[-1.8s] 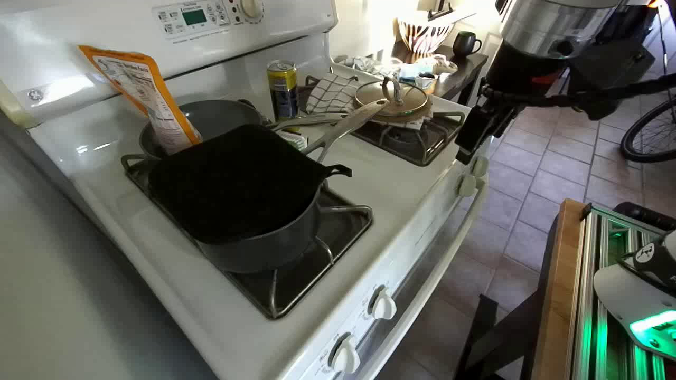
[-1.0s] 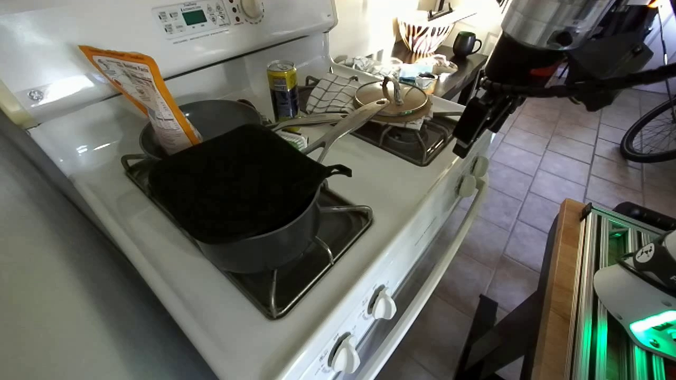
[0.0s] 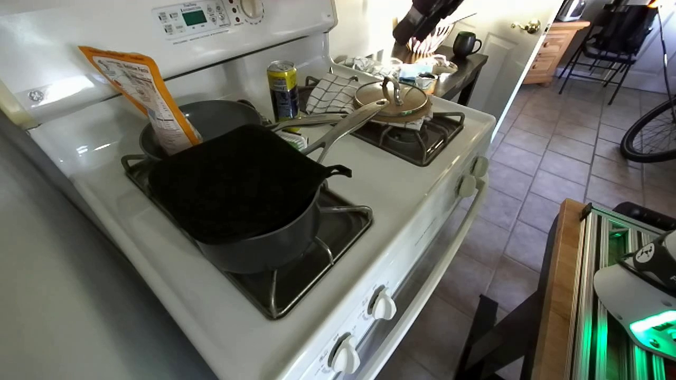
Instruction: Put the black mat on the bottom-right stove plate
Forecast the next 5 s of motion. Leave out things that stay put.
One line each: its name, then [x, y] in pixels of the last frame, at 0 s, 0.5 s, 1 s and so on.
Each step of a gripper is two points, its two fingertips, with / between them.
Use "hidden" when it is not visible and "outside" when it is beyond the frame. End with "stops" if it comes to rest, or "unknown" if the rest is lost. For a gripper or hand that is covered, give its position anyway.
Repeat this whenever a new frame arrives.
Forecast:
gripper: [414, 38]/[398, 42] [392, 37]/[378, 36] [348, 57]/[333, 43] [335, 63]/[321, 43] [370, 72]/[362, 55] [375, 60]/[368, 39] [361, 65]/[346, 49] [297, 83]/[271, 71] [281, 88]/[251, 78] [277, 103]/[246, 95] [286, 115]/[258, 110]

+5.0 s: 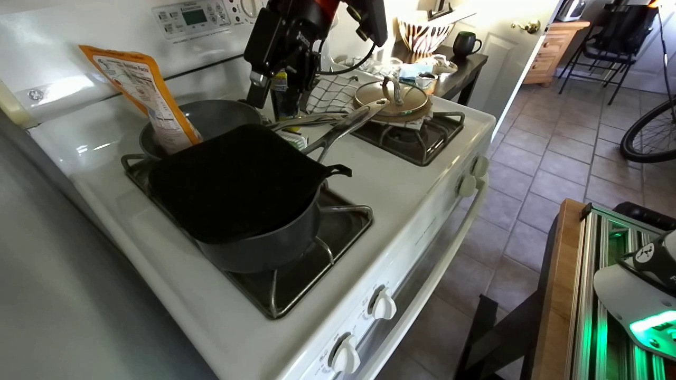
black square mat: [240, 179] [240, 179] [239, 174] [238, 169] [236, 126] [266, 47] [324, 8] [334, 4] [351, 9] [347, 15] [338, 21]
orange and white food pouch: [148, 101] [148, 101] [148, 101] [148, 101] [153, 99] [188, 92] [238, 91] [245, 93] stops
gripper: [286, 115]/[258, 110] [278, 127]/[252, 122] [264, 138]/[247, 133] [252, 143]/[249, 142] [239, 84]/[237, 82] outside outside outside outside outside outside

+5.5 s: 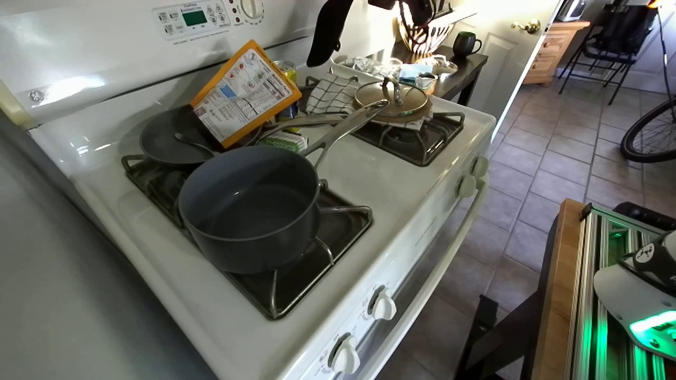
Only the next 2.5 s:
black square mat: [331, 27] [322, 54] [328, 68] [334, 72] stops
gripper: outside [334, 30]/[333, 28] [356, 59]/[354, 57] [372, 58]/[359, 43] [368, 20]/outside outside

